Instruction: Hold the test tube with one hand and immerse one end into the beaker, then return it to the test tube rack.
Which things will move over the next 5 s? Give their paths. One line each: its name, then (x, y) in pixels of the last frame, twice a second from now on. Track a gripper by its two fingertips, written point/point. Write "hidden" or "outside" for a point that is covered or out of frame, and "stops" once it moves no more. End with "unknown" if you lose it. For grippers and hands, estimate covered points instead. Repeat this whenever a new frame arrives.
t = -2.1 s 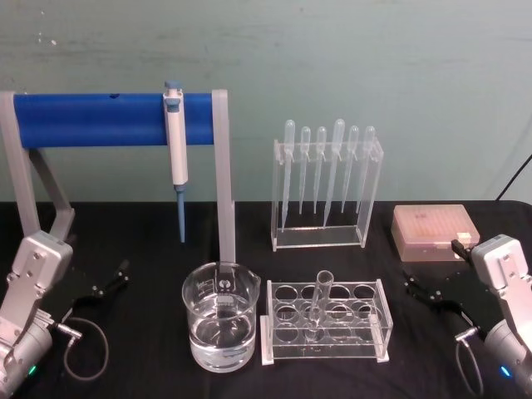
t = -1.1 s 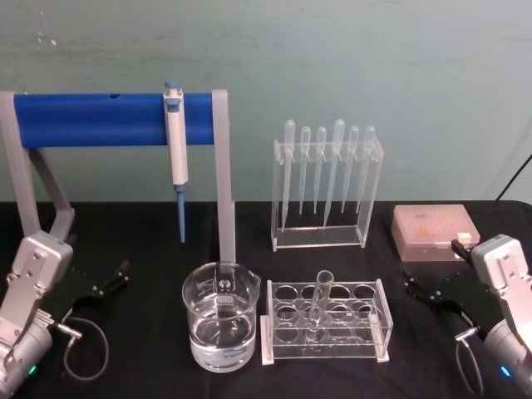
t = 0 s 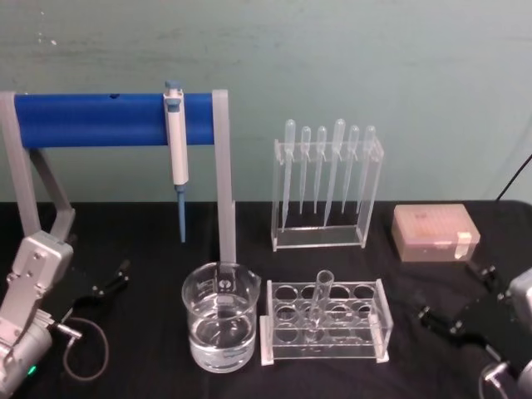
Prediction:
glass test tube: (318, 307) (318, 307) (318, 307) (318, 307) (318, 307) (318, 307) (322, 301) (325, 285) (328, 267) (330, 254) (328, 250)
robot's right gripper: (418, 299)/(465, 267) (372, 328)/(412, 283) (321, 316)/(360, 269) (298, 308)/(338, 262) (296, 301)/(330, 263) (305, 287)/(320, 270) (311, 279)/(321, 268) (318, 255)/(328, 246) (320, 226)/(330, 218) (324, 212)/(335, 204) (317, 206)/(327, 198)

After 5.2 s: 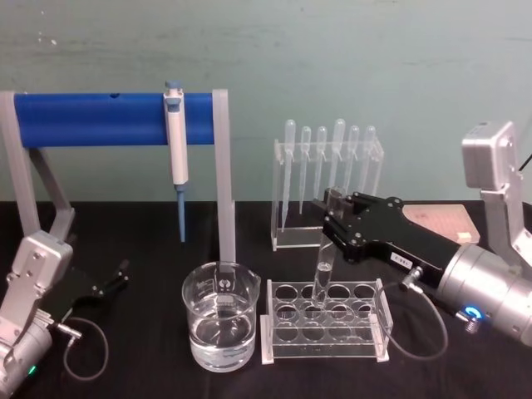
glass test tube: (327, 249) (327, 246) (327, 244) (327, 244) (314, 233) (291, 226) (250, 225) (218, 228) (217, 251) (218, 267) (219, 277)
robot's right gripper: (316, 207)/(326, 199) (315, 204)/(324, 196) (315, 204)/(325, 196) (315, 204)/(325, 196) (312, 202)/(322, 194) (274, 174)/(283, 165) (223, 170)/(232, 161) (195, 189)/(204, 179) (195, 217)/(205, 207) (198, 232)/(208, 222) (201, 243)/(210, 234)

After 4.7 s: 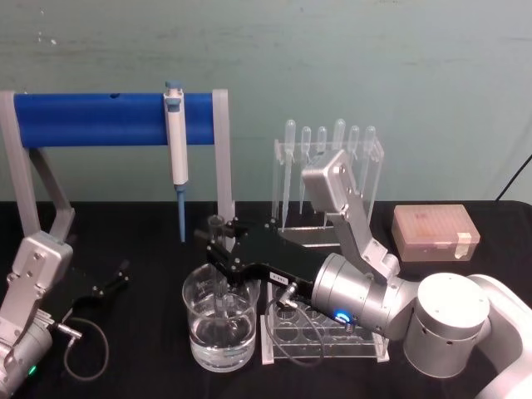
glass test tube: (219, 272) (219, 280) stops
robot's right gripper: (200, 236)/(209, 226) (201, 247)/(210, 238) stops

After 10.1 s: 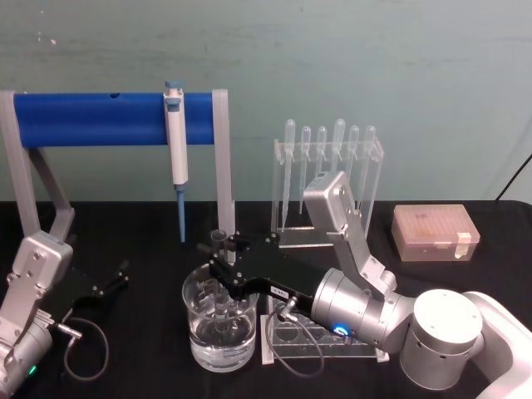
glass test tube: (220, 283) (220, 283) (218, 273) (212, 244) (220, 222) (261, 217) (313, 225) (323, 242) (323, 256) (322, 264) (322, 270)
robot's right gripper: (203, 250)/(211, 241) (203, 250)/(211, 241) (200, 243)/(209, 233) (192, 207)/(202, 197) (198, 182)/(208, 173) (244, 176)/(253, 166) (302, 186)/(312, 177) (311, 205)/(321, 196) (309, 220)/(319, 211) (310, 225)/(320, 217) (310, 233)/(320, 224)

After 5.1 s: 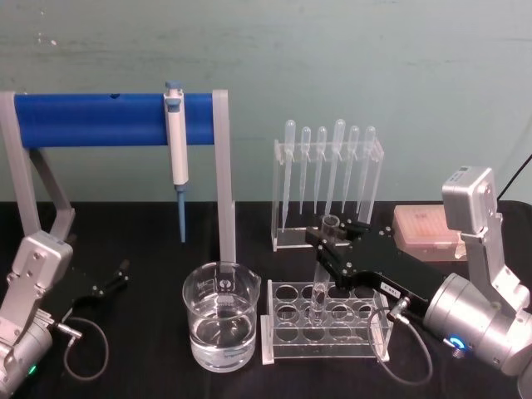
glass test tube: (322, 271) (323, 276) (322, 281) (321, 286) (320, 291) (319, 294) (320, 295) (321, 295) (321, 293) stops
robot's right gripper: (311, 234)/(320, 226) (312, 240)/(321, 232) (309, 245)/(319, 237) (309, 249)/(319, 241) (308, 256)/(318, 248) (307, 259)/(317, 251) (302, 264)/(319, 249) (291, 270)/(326, 239) (292, 257)/(333, 219) (343, 220)/(390, 186) (401, 221)/(454, 194)

